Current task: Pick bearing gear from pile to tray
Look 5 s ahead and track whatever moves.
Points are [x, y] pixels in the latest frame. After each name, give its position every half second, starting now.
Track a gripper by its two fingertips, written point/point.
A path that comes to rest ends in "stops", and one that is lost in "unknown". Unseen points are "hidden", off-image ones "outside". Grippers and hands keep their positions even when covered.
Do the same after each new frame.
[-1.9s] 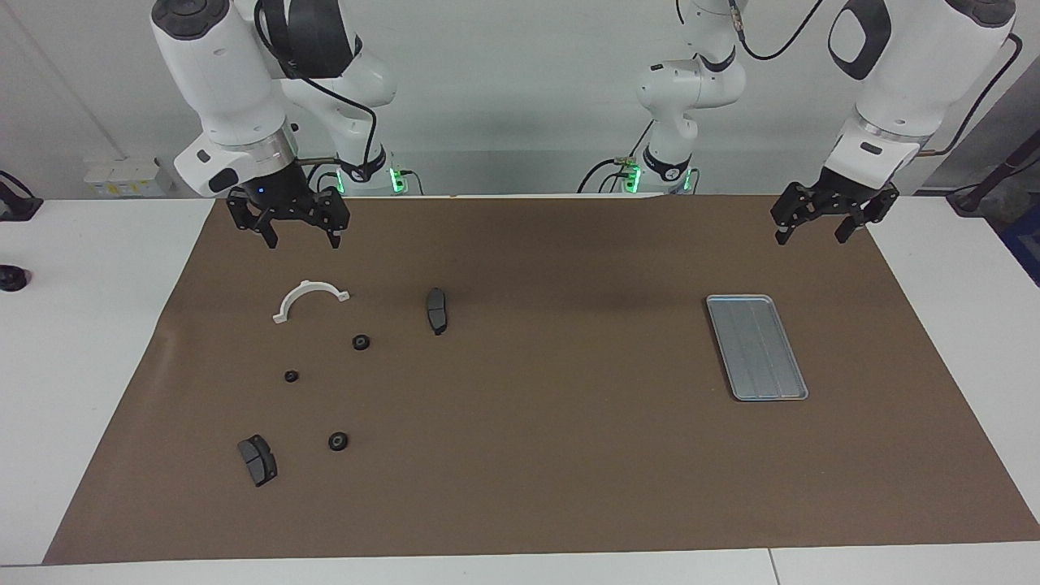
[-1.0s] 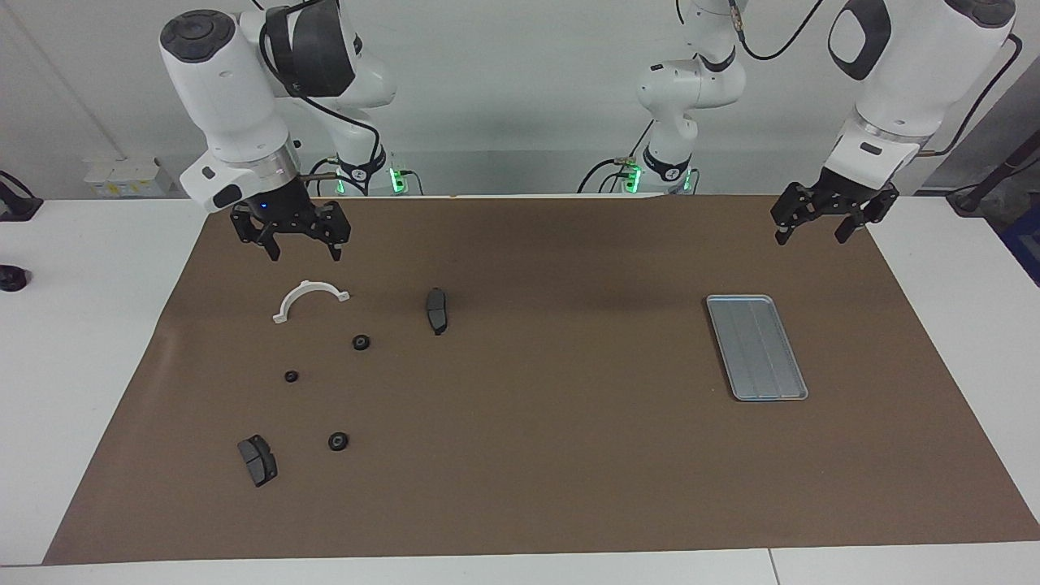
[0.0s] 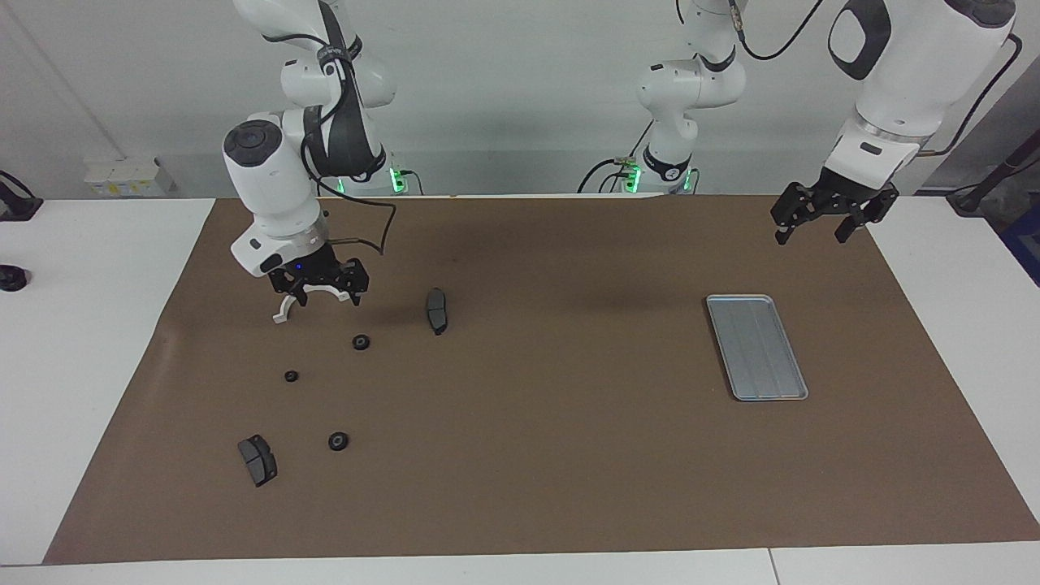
black bearing gear: [361, 341] [361, 341] [361, 341] [362, 342] [380, 340] [443, 328] [512, 321] [560, 320] [566, 321] stops
robot's left gripper: [784, 240]/[840, 237] [784, 240]/[840, 237] [784, 240]/[840, 237] [784, 240]/[840, 237] [784, 240]/[840, 237] [784, 240]/[840, 237] [784, 240]/[840, 237] [784, 240]/[840, 237] [784, 240]/[840, 237] [784, 240]/[839, 237] [744, 243]/[798, 238]
robot's right gripper: [316, 317]/[363, 317] [329, 342]/[373, 340] [344, 345]/[379, 343] [355, 345]/[371, 345] [367, 344]/[383, 343] [454, 327]/[471, 327] [526, 322]/[543, 323] [562, 326]/[578, 329] [561, 324]/[579, 326] [531, 322]/[575, 329] [430, 321]/[478, 328]

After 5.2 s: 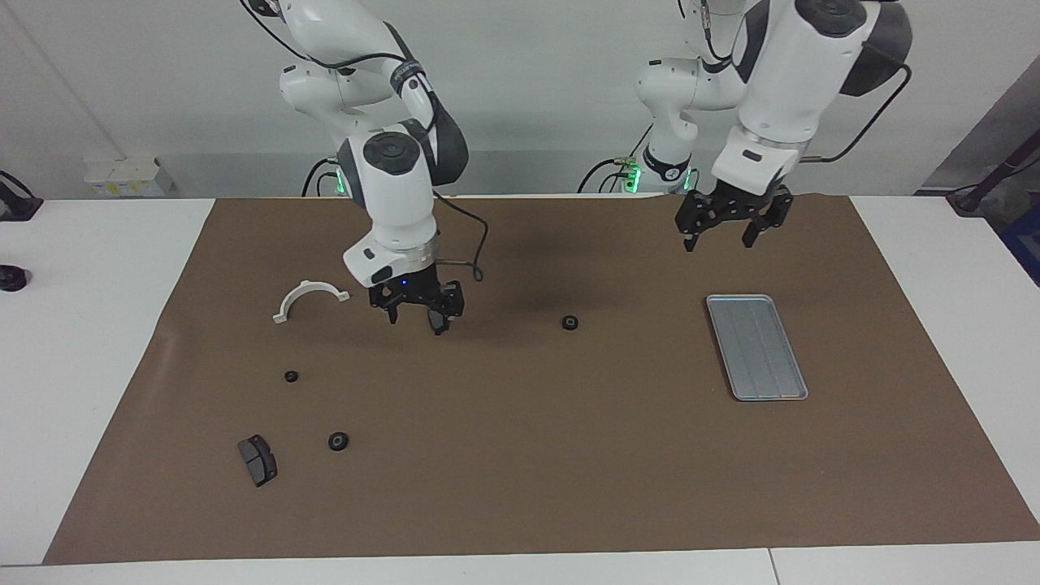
black bearing gear: [569, 322] [569, 322] [569, 322] [569, 322] [572, 324] [577, 326] [611, 335] [698, 342] [762, 331] stops
small black bearing gear: [291, 375] [291, 375] [291, 375] [291, 375] [317, 369] [354, 359] [414, 343] [509, 321] [570, 312] stops
robot's left gripper: [699, 247]/[753, 242] [591, 301]/[639, 298] [558, 324]/[601, 323] [551, 326]/[589, 326] [555, 326]/[584, 326] [560, 325]/[576, 326] [597, 342]/[613, 340] [715, 349]/[732, 347] [762, 330]/[778, 331] [751, 324]/[793, 328] [651, 340]/[691, 339]
robot's right gripper: [395, 321]/[444, 326] [299, 344]/[349, 342] [275, 368]/[323, 366] [274, 376]/[317, 376] [291, 377]/[307, 377] [306, 373]/[318, 373] [416, 344]/[427, 346] [528, 319]/[540, 321] [564, 317]/[574, 319] [554, 319]/[575, 322] [476, 335]/[523, 341]

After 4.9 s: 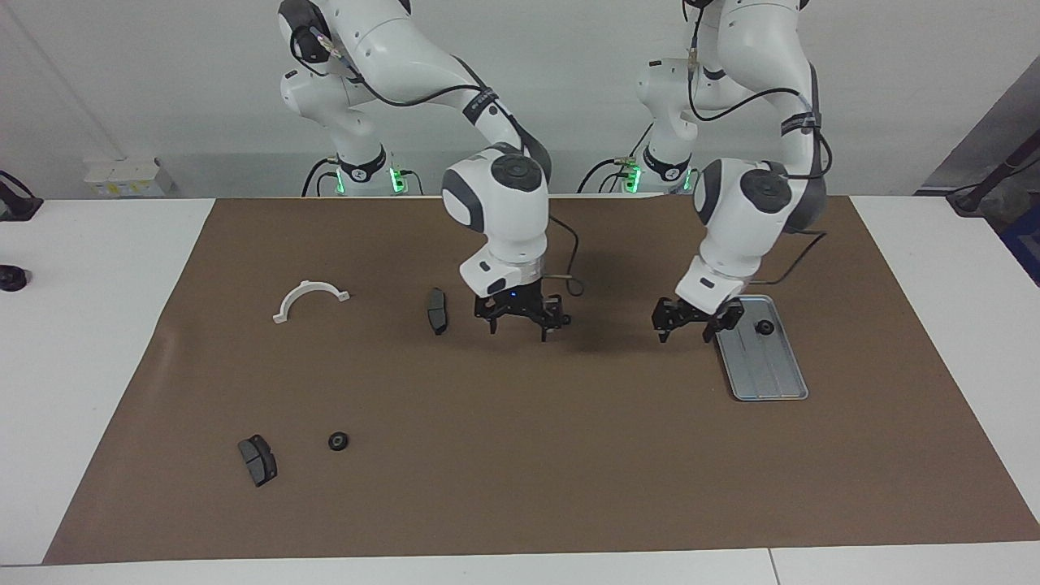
small black bearing gear: [565, 318] [565, 318] [565, 318] [566, 319] [579, 324] [662, 331] [744, 337] [755, 340] stops
black bearing gear: [338, 440] [338, 440] [338, 440] [338, 440] [338, 440] [338, 440] [338, 440] [360, 425] [412, 396] [541, 336] [570, 319]
robot's left gripper: [668, 340]/[709, 340] [561, 321]/[596, 322] [550, 317]/[575, 318] [557, 320]/[568, 320] [598, 340]/[609, 339] [709, 356]/[721, 355] [755, 340]/[766, 340] [738, 335]/[779, 338] [713, 348]/[756, 349] [696, 356]/[735, 356] [683, 358]/[723, 357]
robot's right gripper: [492, 332]/[538, 339] [376, 363]/[427, 364] [304, 408]/[355, 406] [317, 433]/[363, 431] [318, 436]/[357, 435] [316, 438]/[352, 437] [326, 441]/[345, 440] [337, 435]/[355, 434] [444, 383]/[462, 384] [536, 334]/[553, 336] [566, 320]/[581, 321]

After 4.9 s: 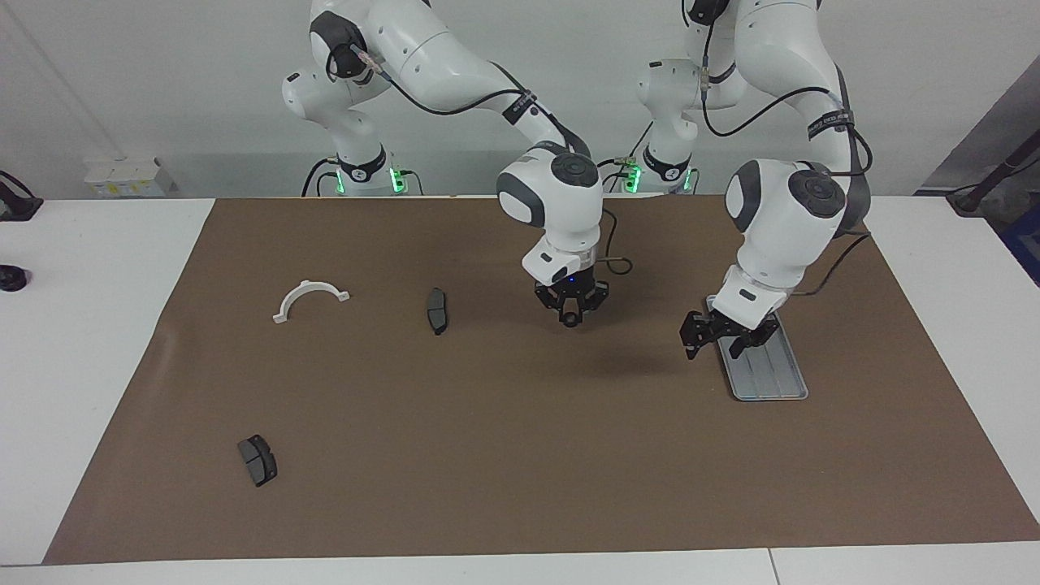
black bearing gear: [570, 318] [569, 322] [569, 322] hidden [569, 322] [570, 319] [570, 318] [589, 332] [677, 350] [739, 358] [739, 357]
robot's left gripper: [692, 357]/[732, 356] [653, 360]/[692, 357] [607, 362]/[643, 360] [566, 344]/[596, 342] [563, 329]/[589, 327] [558, 324]/[579, 321] [560, 322]/[578, 319] [571, 329]/[587, 327] [683, 364]/[699, 361] [738, 356]/[754, 356] [734, 350]/[774, 351]
robot's right gripper: [563, 320]/[579, 320] [561, 322]/[579, 323] [507, 317]/[553, 320] [416, 298]/[464, 304] [314, 271]/[370, 274] [255, 241]/[316, 244] [266, 243]/[325, 245] stops

